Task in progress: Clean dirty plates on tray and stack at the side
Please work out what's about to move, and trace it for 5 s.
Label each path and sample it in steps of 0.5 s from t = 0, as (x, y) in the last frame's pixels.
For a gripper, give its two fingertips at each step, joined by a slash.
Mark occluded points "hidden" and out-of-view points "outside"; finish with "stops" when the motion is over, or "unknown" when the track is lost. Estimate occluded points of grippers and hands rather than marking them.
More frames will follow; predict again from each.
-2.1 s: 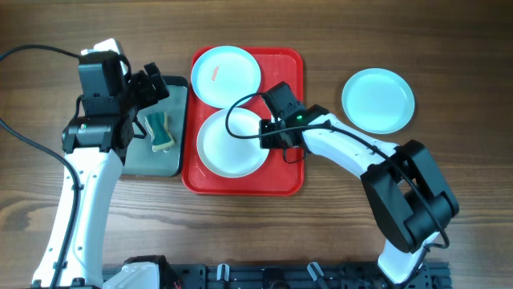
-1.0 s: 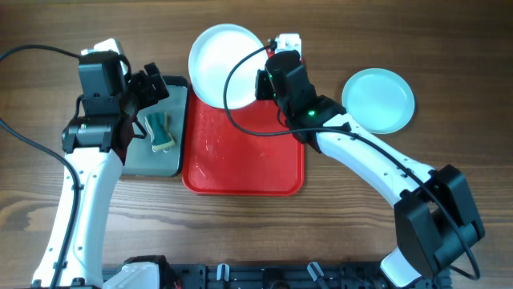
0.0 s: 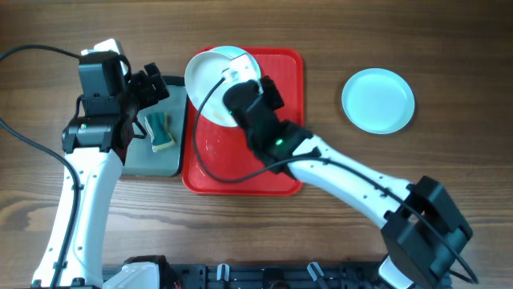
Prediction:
white plate: (216, 88) (206, 96) (213, 93) (240, 84) (298, 71) (367, 69) (388, 87) (381, 96) (377, 100) stops
robot's right gripper: (249, 76)/(249, 76) (233, 89)/(233, 89) (238, 87)/(238, 87) (259, 92)/(259, 92) (345, 68)/(345, 68) (412, 88)/(412, 88) (423, 102)/(424, 102) (412, 115)/(412, 115) (396, 112)/(414, 122) (355, 99)/(374, 101) (332, 103)/(349, 102)

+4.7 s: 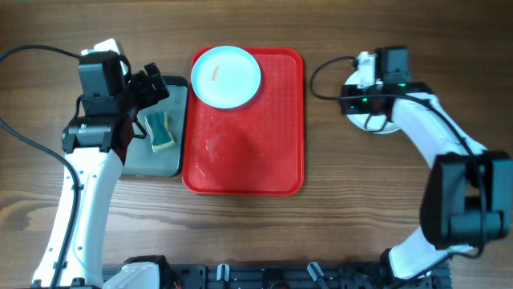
white plate: (378, 100) (377, 101) (361, 104) (352, 106) (345, 108) stops
light blue plate: (226, 77) (226, 77) (226, 77) (226, 77) (226, 77) (226, 77) (226, 77) (229, 84) (244, 110) (241, 123) (239, 126)
robot's right gripper: (338, 100)/(358, 99) (326, 105)/(341, 104) (311, 103)/(326, 108) (299, 105)/(316, 110) (292, 50)/(307, 51) (254, 64)/(271, 62) (251, 71)/(264, 70) (259, 78)/(259, 78) (279, 106)/(279, 106) (274, 119)/(274, 119) (268, 120)/(279, 119)

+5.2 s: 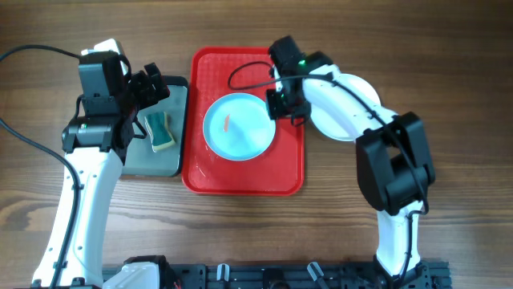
green and yellow sponge: (159, 131) (159, 131) (159, 131) (159, 131) (159, 131) (159, 131) (159, 130) (159, 130) (159, 128) (144, 103) (142, 97)
robot's left gripper: (116, 87)/(157, 72) (116, 87)/(157, 72) (116, 87)/(157, 72) (127, 107)/(166, 92) (139, 130)/(172, 118) (150, 132)/(167, 126) (150, 131)/(168, 124) (152, 136)/(167, 130) (159, 129)/(159, 129) (143, 99)/(143, 99) (143, 101)/(143, 101)
robot's right gripper: (271, 115)/(284, 115) (276, 120)/(290, 121) (271, 131)/(280, 131) (269, 129)/(278, 130) (269, 129)/(278, 129) (268, 129)/(278, 129) (268, 129)/(278, 129) (268, 128)/(278, 129) (267, 128)/(278, 128) (262, 128)/(283, 128) (255, 125)/(287, 126)

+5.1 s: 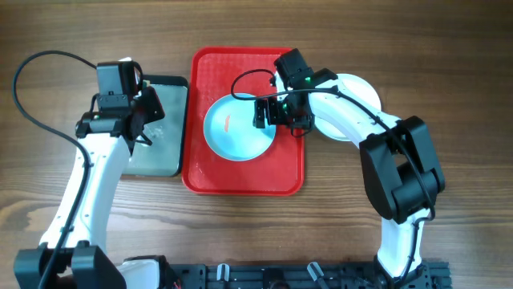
robot's right gripper: (255, 124)/(287, 124) (262, 87)/(296, 88) (281, 74)/(318, 70) (282, 75)/(321, 70) (284, 81)/(322, 76) (280, 104)/(285, 103) (260, 115)/(278, 113) (269, 119)/(279, 119) (271, 123)/(278, 124) (272, 125)/(277, 126) (272, 127)/(275, 128)

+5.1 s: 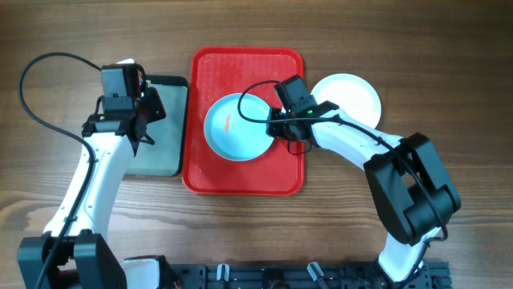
green and yellow sponge: (144, 98) (144, 98) (144, 99) (144, 100) (144, 100) (144, 100) (144, 102) (186, 105) (215, 110) (224, 118) (225, 118)
robot's left gripper: (144, 101)/(145, 101) (144, 102)/(145, 102) (145, 104)/(145, 104) (145, 104)/(145, 104) (145, 104)/(145, 104) (145, 104)/(145, 104) (145, 106)/(145, 106) (171, 97)/(171, 97) (223, 115)/(223, 115) (226, 118)/(226, 118) (225, 117)/(228, 118)

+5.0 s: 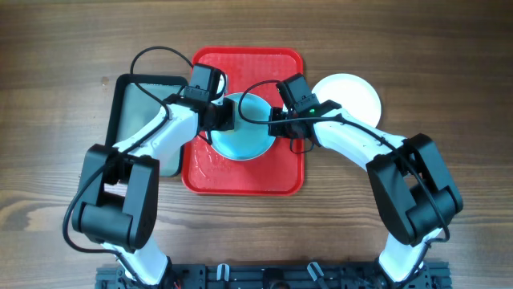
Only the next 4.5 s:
light blue plate: (241, 127) (241, 127) (241, 127) (242, 125) (243, 125) (241, 127) (241, 127) (240, 127) (236, 116) (228, 88)
green and yellow sponge: (225, 118) (227, 119) (227, 120) (227, 119) (235, 120) (246, 121) (181, 103) (136, 106) (87, 91) (80, 100)
robot's left gripper: (225, 117)/(228, 118) (225, 117)/(226, 117) (226, 118)/(226, 118) (229, 117)/(229, 117) (237, 119)/(237, 119) (251, 117)/(251, 117) (178, 93)/(178, 93) (126, 109)/(126, 109) (87, 89)/(87, 89) (88, 107)/(88, 107)
robot's right gripper: (276, 126)/(276, 126) (276, 126)/(276, 126) (276, 126)/(276, 126) (276, 126)/(277, 126) (276, 126)/(277, 126) (276, 126)/(276, 126) (270, 125)/(280, 127) (272, 126)/(275, 126) (271, 119)/(271, 119) (262, 87)/(262, 87)

